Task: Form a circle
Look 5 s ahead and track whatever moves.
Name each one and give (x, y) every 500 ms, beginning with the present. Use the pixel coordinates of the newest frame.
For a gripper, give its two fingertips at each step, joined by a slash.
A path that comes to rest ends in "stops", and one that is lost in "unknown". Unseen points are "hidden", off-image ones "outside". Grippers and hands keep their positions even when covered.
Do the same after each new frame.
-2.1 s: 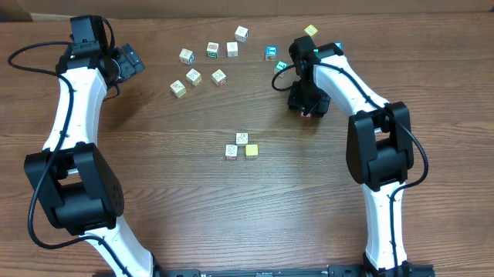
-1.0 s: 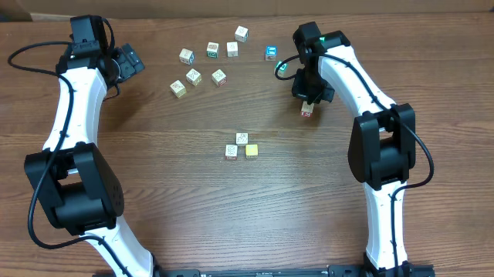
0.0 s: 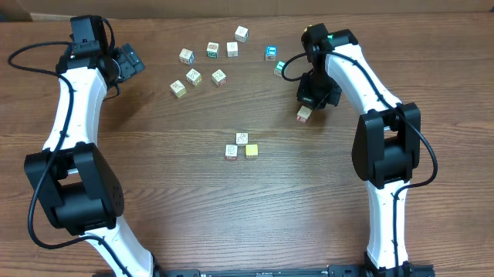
robot's right gripper: (314, 108)/(314, 108) (308, 114)/(308, 114) (299, 116)/(299, 117) (302, 115)/(304, 115) (292, 117)/(301, 118) (290, 117)/(304, 117) (289, 117)/(304, 116) (284, 117)/(299, 116) (283, 116)/(298, 115) (277, 122)/(292, 121) (276, 127)/(293, 126)

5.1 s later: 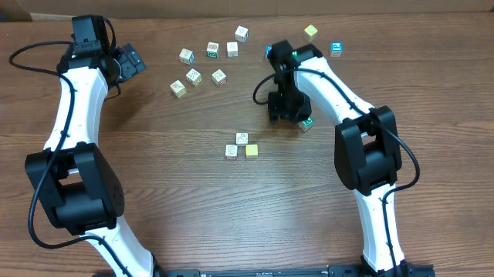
robot's right gripper: (275, 124)/(293, 123) (294, 116)/(318, 114) (302, 118)/(318, 118) (301, 120)/(318, 123) (300, 121)/(315, 125) (303, 122)/(317, 125) (305, 121)/(318, 124) (304, 119)/(317, 123) (302, 118)/(315, 121) (304, 124)/(317, 126) (305, 124)/(318, 126)

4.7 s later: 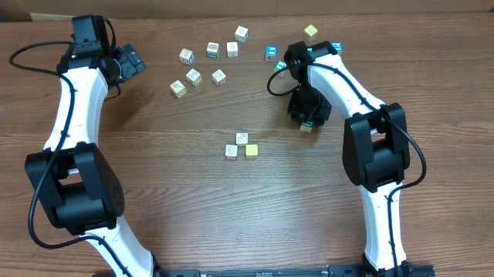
wooden letter block with green and red faces: (307, 124) (308, 125) (308, 125) (308, 126) (308, 127) (309, 128) (311, 127) (281, 144) (242, 165) (240, 173) (239, 181)
robot's right gripper: (304, 124)/(317, 126) (307, 120)/(319, 123) (306, 121)/(317, 123) (306, 121)/(321, 124) (307, 122)/(318, 125) (309, 125)/(317, 127) (311, 128)/(318, 129) (298, 122)/(306, 124) (243, 163)/(250, 163) (240, 179)/(247, 179) (239, 181)/(247, 181)

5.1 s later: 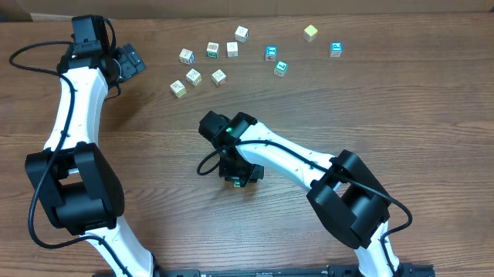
wooden letter block with green and red faces: (239, 180) (240, 179) (243, 179) hidden (243, 179) (243, 179) (243, 179) (243, 179) (241, 177) (242, 171) (242, 170)
robot's right gripper: (239, 180)/(248, 180) (235, 178)/(252, 179) (238, 159)/(262, 160) (223, 168)/(263, 172) (235, 180)/(262, 185) (237, 177)/(255, 180) (236, 181)/(254, 184) (238, 184)/(249, 186) (236, 181)/(246, 183) (238, 173)/(249, 175) (235, 173)/(247, 175)

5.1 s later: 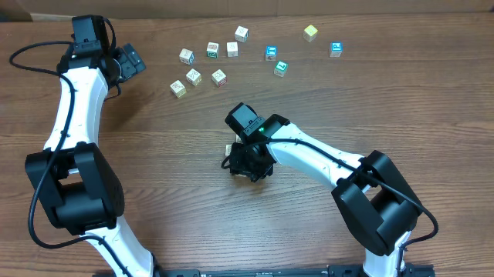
robot's right gripper: (235, 173)/(248, 175) (241, 172)/(254, 173) (247, 178)/(248, 178) (248, 183)/(248, 183) (250, 180)/(250, 180) (248, 182)/(248, 182) (244, 179)/(244, 179) (242, 178)/(242, 178) (242, 177)/(242, 177) (243, 179)/(243, 179) (255, 183)/(255, 183)

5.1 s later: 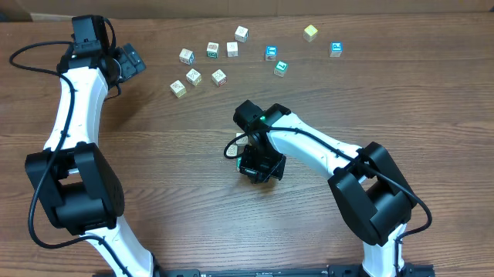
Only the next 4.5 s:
robot's right gripper: (256, 183)/(256, 183) (254, 180)/(254, 180) (246, 183)/(246, 183) (245, 178)/(245, 178) stops

